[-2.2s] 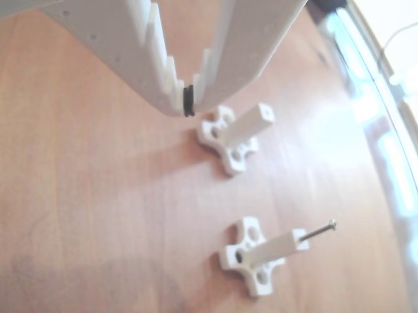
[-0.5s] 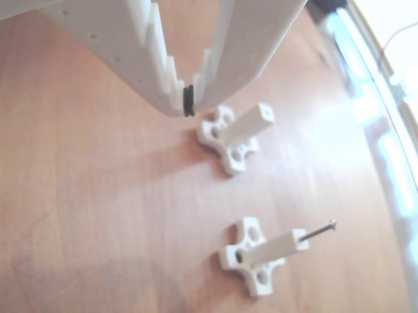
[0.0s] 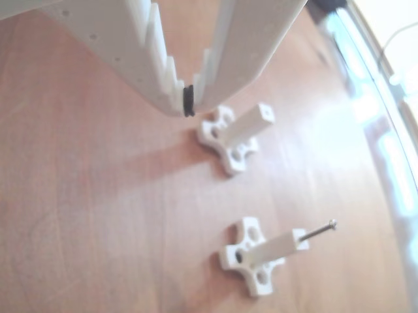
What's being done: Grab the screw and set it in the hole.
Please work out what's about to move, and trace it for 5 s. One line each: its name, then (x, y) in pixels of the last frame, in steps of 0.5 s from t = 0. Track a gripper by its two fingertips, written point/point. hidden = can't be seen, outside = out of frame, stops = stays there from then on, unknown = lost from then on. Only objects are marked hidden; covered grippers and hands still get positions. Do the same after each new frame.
silver screw: (319, 231) (324, 252) (301, 238) (278, 223) (255, 208) (241, 183) (227, 157) (217, 137) (219, 133) (205, 120) (210, 118)
white gripper: (187, 107)/(191, 107) (187, 107)/(191, 107) (187, 108)/(199, 108) (187, 109)/(207, 110) (187, 110)/(216, 111) (187, 110)/(227, 111) (187, 109)/(239, 110) (187, 108)/(248, 110) stops

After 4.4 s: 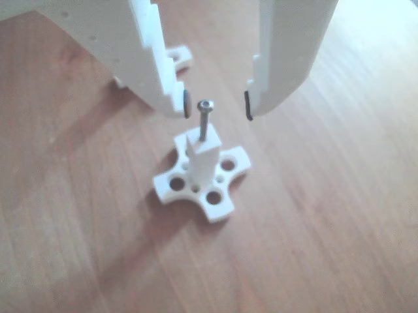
silver screw: (204, 121) (209, 118) (214, 116) (212, 113) (215, 107) (211, 106) (206, 107) (201, 109) (197, 112) (194, 113) (193, 113)
white gripper: (187, 108)/(248, 110) (187, 108)/(248, 110) (187, 108)/(248, 110) (187, 109)/(238, 111) (187, 108)/(236, 110) (187, 108)/(231, 110) (187, 108)/(225, 110) (187, 108)/(218, 110) (187, 108)/(209, 110) (187, 109)/(200, 109) (187, 109)/(198, 109)

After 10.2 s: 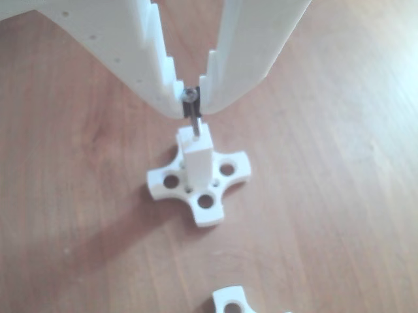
silver screw: (194, 112) (194, 112) (194, 112) (194, 112) (194, 112) (194, 112) (193, 112) (194, 111) (195, 109) (210, 104) (242, 94)
white gripper: (187, 108)/(198, 107) (187, 108)/(198, 107) (187, 108)/(198, 107) (187, 108)/(198, 107) (187, 108)/(198, 107) (187, 108)/(198, 107) (187, 108)/(198, 107) (187, 108)/(199, 107) (187, 107)/(207, 107) (187, 107)/(237, 108) (187, 107)/(304, 106)

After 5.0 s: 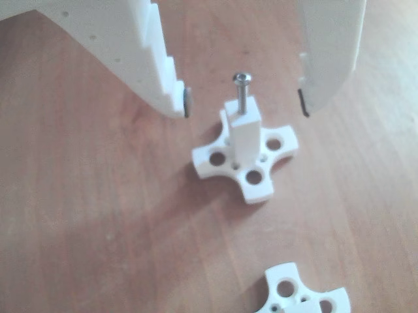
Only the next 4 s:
silver screw: (242, 94) (262, 104) (259, 102) (295, 63) (316, 52) (338, 41) (267, 66) (267, 69) (276, 77)
white gripper: (187, 107)/(304, 106) (188, 108)/(349, 100) (188, 107)/(352, 98) (187, 107)/(191, 107) stops

